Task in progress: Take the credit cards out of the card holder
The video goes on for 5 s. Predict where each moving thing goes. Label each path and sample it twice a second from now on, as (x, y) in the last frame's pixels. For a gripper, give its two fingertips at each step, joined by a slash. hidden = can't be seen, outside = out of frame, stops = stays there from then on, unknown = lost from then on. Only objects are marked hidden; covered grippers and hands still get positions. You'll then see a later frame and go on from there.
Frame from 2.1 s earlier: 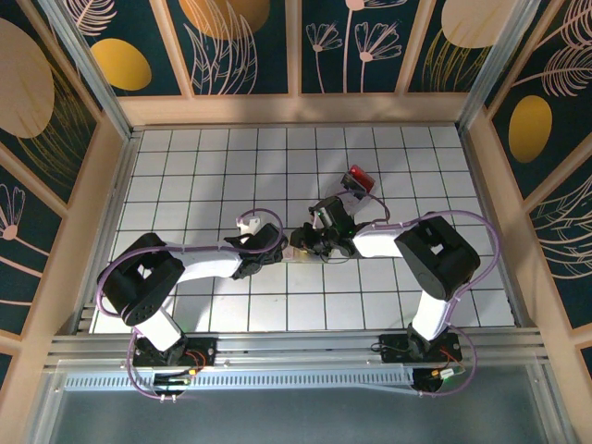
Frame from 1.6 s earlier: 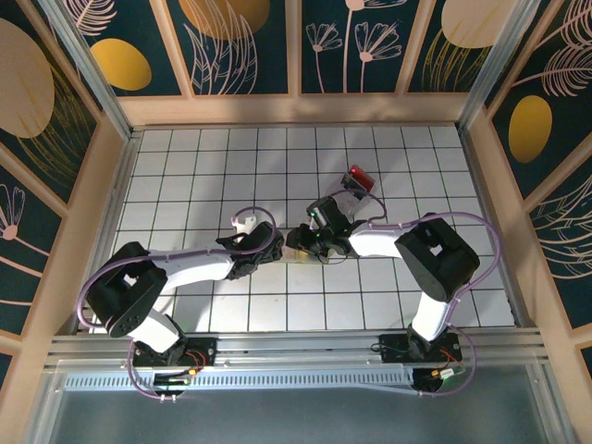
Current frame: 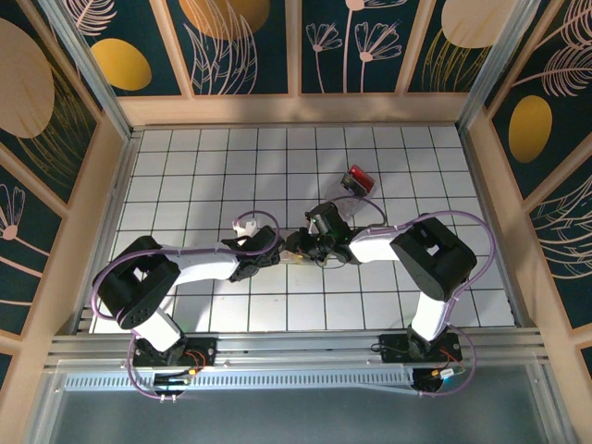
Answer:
pale pink credit card: (285, 246) (286, 246) (289, 245) (293, 245) (295, 245) (295, 245) (297, 244) (295, 243) (297, 242) (307, 235) (321, 220)
robot's left gripper: (237, 255)/(268, 250) (237, 255)/(268, 250) (237, 255)/(268, 249) (237, 255)/(268, 249) (237, 255)/(268, 249) (238, 252)/(270, 248) (247, 243)/(278, 240) stops
robot's right gripper: (285, 248)/(290, 250) (286, 246)/(290, 249) (291, 244)/(295, 247) (297, 244)/(299, 246) (304, 246)/(304, 246) (304, 245)/(304, 245) (302, 243)/(302, 243) (293, 241)/(297, 244) (295, 244)/(295, 244) (309, 238)/(309, 239) (319, 226)/(319, 226)

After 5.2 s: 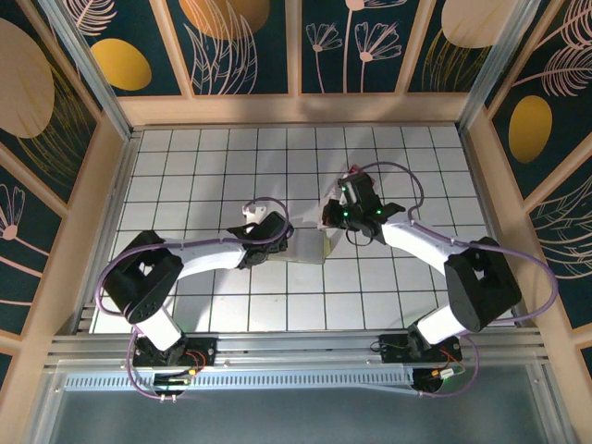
pale pink credit card: (327, 215) (341, 197) (348, 183) (346, 178) (347, 182) (345, 188) (342, 196) stops
robot's left gripper: (243, 237)/(275, 234) (234, 231)/(265, 225) (225, 228)/(256, 219) (229, 224)/(258, 216) (230, 223)/(259, 215) (231, 223)/(260, 216) (231, 224)/(260, 216) (231, 224)/(260, 217) (222, 227)/(250, 215) (206, 241)/(231, 223) (203, 244)/(228, 225)
robot's right gripper: (325, 215)/(325, 215) (339, 200)/(340, 200) (346, 186)/(346, 186) (344, 180)/(345, 180) (349, 184)/(349, 184) (347, 188)/(348, 188) (346, 197)/(347, 197) (343, 195)/(349, 192) (328, 192)/(340, 189) (280, 233)/(300, 231) (273, 241)/(295, 237)

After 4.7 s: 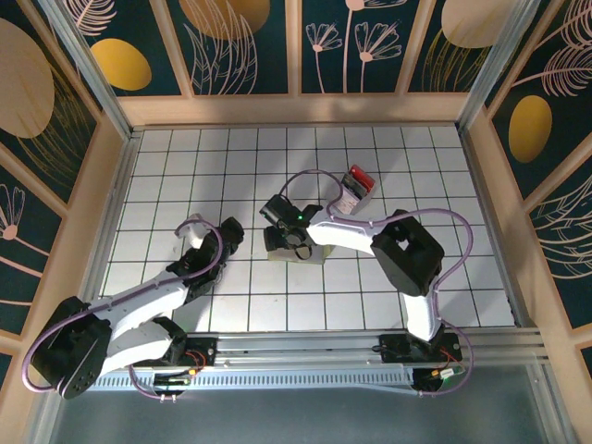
robot's left gripper: (204, 242)/(229, 222) (203, 244)/(228, 225) (203, 244)/(228, 224) (203, 242)/(228, 223) (203, 241)/(229, 223) (207, 232)/(236, 218) (217, 231)/(247, 221) (217, 232)/(247, 221) (210, 234)/(239, 220) stops
robot's right gripper: (274, 241)/(297, 237) (274, 243)/(295, 239) (281, 244)/(292, 241) (272, 248)/(283, 244) (282, 244)/(296, 239) (298, 240)/(312, 237) (306, 234)/(318, 232) (311, 234)/(319, 233) (283, 247)/(297, 244) (277, 253)/(297, 249) (281, 253)/(297, 250)

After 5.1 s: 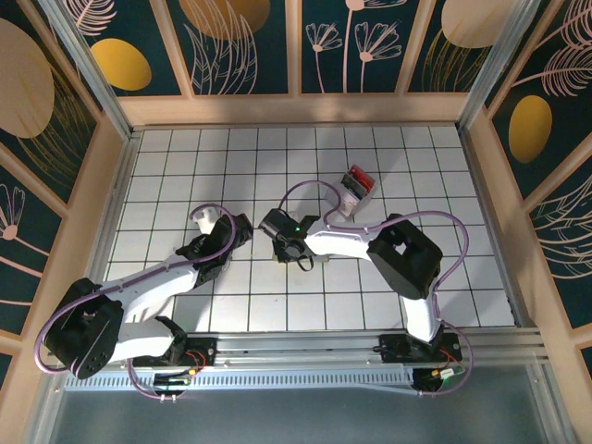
pale green card holder: (302, 246) (291, 248) (287, 249) (290, 249) stops
robot's left gripper: (210, 235)/(238, 220) (209, 230)/(239, 217) (227, 238)/(257, 229) (227, 239)/(258, 231) (233, 247)/(265, 242) (231, 249)/(262, 244) (231, 246)/(262, 239) (232, 257)/(263, 251) stops
robot's right gripper: (285, 252)/(296, 250) (282, 252)/(286, 250) (283, 254)/(291, 251) (294, 250)/(303, 248) (304, 245)/(314, 244) (319, 237)/(325, 237) (304, 227)/(309, 227) (294, 244)/(300, 244) (290, 251)/(299, 251) (284, 250)/(290, 251) (283, 252)/(288, 253)

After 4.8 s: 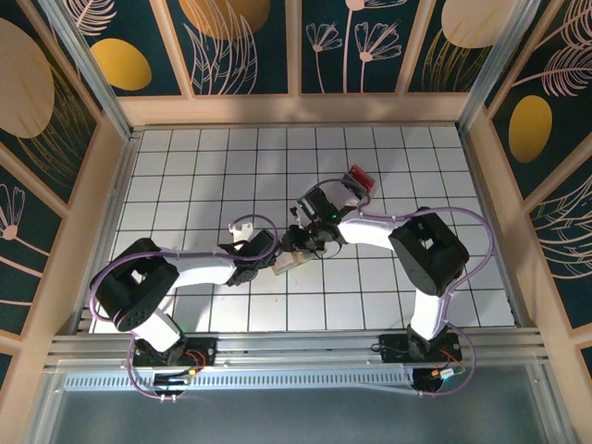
pale pink credit card: (282, 254) (281, 254) (282, 254) (283, 253) (287, 250) (292, 246) (299, 238) (308, 222) (327, 205) (341, 200) (344, 199)
robot's left gripper: (232, 254)/(263, 248) (232, 254)/(263, 248) (232, 253)/(263, 248) (232, 253)/(263, 247) (232, 253)/(263, 247) (228, 245)/(258, 238) (224, 243)/(255, 236) (226, 239)/(257, 231) (235, 243)/(267, 239) (231, 250)/(263, 248) (227, 248)/(259, 244)
robot's right gripper: (284, 249)/(289, 250) (280, 251)/(284, 252) (284, 251)/(287, 253) (286, 247)/(289, 249) (291, 246)/(293, 247) (297, 245)/(298, 245) (302, 237)/(302, 237) (306, 223)/(306, 223) (329, 205)/(329, 205) (341, 199)/(341, 199) (346, 193)/(346, 193)

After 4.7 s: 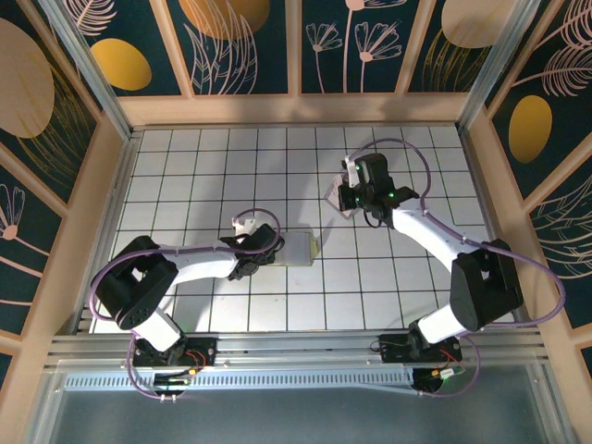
robot's left gripper: (230, 250)/(262, 247) (226, 246)/(258, 242) (223, 244)/(256, 239) (222, 244)/(255, 239) (221, 242)/(254, 236) (218, 242)/(251, 234) (199, 240)/(231, 228) (174, 228)/(205, 212) (146, 221)/(177, 203) (140, 219)/(172, 204) (147, 217)/(181, 207)
robot's right gripper: (343, 191)/(343, 191) (346, 189)/(346, 189) (349, 190)/(350, 190) (348, 193)/(348, 193) (343, 197)/(350, 193) (344, 179)/(357, 173) (369, 181)/(394, 177) (393, 183)/(427, 189) (403, 184)/(438, 194) (404, 190)/(439, 198) (408, 191)/(443, 199)

